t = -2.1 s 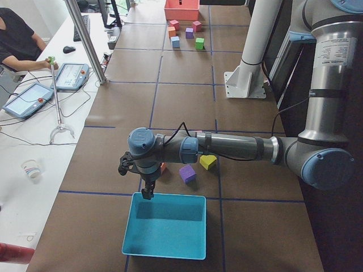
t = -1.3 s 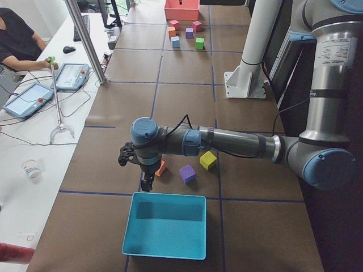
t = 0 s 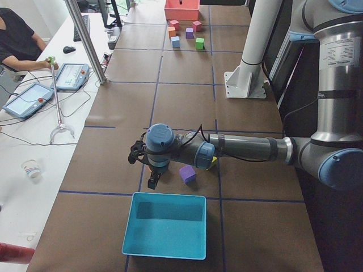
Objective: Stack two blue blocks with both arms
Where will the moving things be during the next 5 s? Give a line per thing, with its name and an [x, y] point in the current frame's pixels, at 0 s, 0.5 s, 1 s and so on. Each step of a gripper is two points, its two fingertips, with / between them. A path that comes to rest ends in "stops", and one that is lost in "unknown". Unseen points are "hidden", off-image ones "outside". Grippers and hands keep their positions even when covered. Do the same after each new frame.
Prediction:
light blue block: [175, 42] [175, 42] [175, 42] [175, 42] [175, 42] [175, 42] [173, 46] [168, 57] [167, 69] [167, 77] [169, 81]
robot's left gripper: [155, 185]/[162, 166] [155, 184]/[162, 165] [154, 183]/[162, 164] [154, 182]/[162, 163] [154, 181]/[162, 162] [154, 180]/[162, 161] [154, 178]/[162, 160] stops
robot's right gripper: [181, 5]/[180, 1] [179, 16]/[178, 12] [177, 32]/[176, 27] [175, 39]/[173, 34] [176, 44]/[174, 38] [175, 46]/[174, 42] [172, 48]/[171, 45] [167, 62]/[168, 60] [164, 77]/[166, 74] [166, 83]/[167, 79] [167, 86]/[169, 81]

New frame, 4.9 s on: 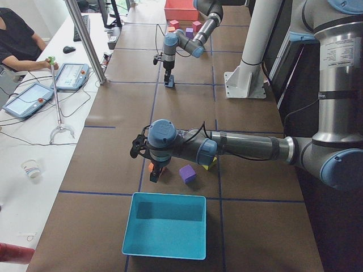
light blue block: hidden hidden hidden hidden [161, 142] [161, 142] [161, 142] [161, 140] [160, 135] [159, 130] [159, 121]
robot's left gripper: [156, 177]/[164, 158] [156, 177]/[164, 158] [156, 177]/[164, 158] [154, 171]/[160, 152] [152, 145]/[160, 130] [155, 140]/[163, 128] [155, 143]/[162, 131] [156, 145]/[163, 133] [159, 147]/[165, 135] [161, 146]/[166, 137] [157, 125]/[160, 118]
robot's right gripper: [167, 86]/[169, 81] [167, 87]/[169, 81] [166, 84]/[168, 77] [167, 70]/[168, 64] [164, 47]/[167, 43] [165, 41]/[167, 37] [166, 41]/[167, 37] stops

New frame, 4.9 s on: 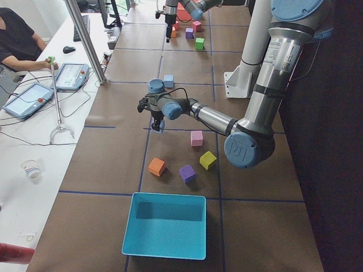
light blue block: [158, 126] [161, 103] [164, 80] [166, 74] [166, 73] stops
robot's left gripper: [158, 131]/[162, 125] [159, 101]/[161, 94] [166, 81]/[167, 76] [164, 76]/[165, 71] [167, 77]/[168, 72] [168, 78]/[169, 73] stops
robot's right gripper: [168, 44]/[169, 40] [167, 38]/[169, 34] stops

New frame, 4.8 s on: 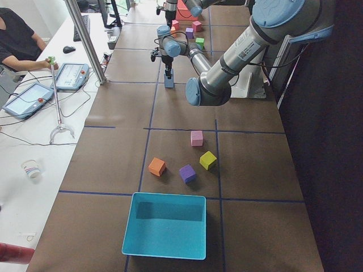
robot's left gripper: [170, 79]/[171, 74] [168, 79]/[170, 70] [168, 75]/[170, 66] [164, 73]/[166, 62] [157, 101]/[162, 89] [144, 142]/[153, 128] [140, 173]/[150, 156] [145, 184]/[154, 166] stops
robot's right gripper: [168, 39]/[169, 34] [168, 39]/[169, 34] [168, 39]/[169, 34] [169, 38]/[170, 33] [169, 28]/[169, 23] [174, 12]/[173, 7] [178, 8]/[176, 3] [180, 8]/[178, 4] [182, 8]/[181, 3] stops

